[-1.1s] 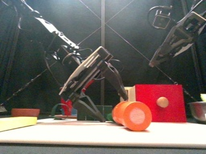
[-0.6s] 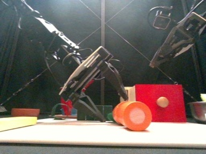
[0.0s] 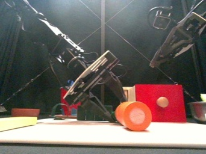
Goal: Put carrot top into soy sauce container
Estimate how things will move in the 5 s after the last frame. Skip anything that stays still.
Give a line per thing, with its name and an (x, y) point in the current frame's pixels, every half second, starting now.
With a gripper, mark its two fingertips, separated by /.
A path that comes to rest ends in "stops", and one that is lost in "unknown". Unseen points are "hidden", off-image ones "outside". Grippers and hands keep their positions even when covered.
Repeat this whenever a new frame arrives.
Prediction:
orange toy carrot top with green leaves: (122, 114) (122, 113) (112, 75) (82, 65) (56, 71) (46, 80) (37, 90) (33, 98) (33, 100) (30, 100) (29, 99)
left gripper: (114, 122)/(127, 106) (119, 115)/(122, 112) (113, 73)/(116, 70) (86, 60)/(88, 58) (59, 65)/(61, 63) (50, 75)/(52, 73) (40, 85)/(42, 84) (37, 94)/(39, 92) (38, 97)/(41, 95) (39, 89)/(42, 88) (43, 62)/(47, 60)
right gripper: (150, 66)/(153, 67) (150, 66)/(153, 67) (150, 66)/(153, 67) (150, 66)/(153, 67) (150, 66)/(153, 67) (150, 66)/(153, 67) (150, 66)/(153, 67) (150, 65)/(152, 67) (149, 65)/(152, 67) (149, 66)/(152, 67) (147, 61)/(150, 62)

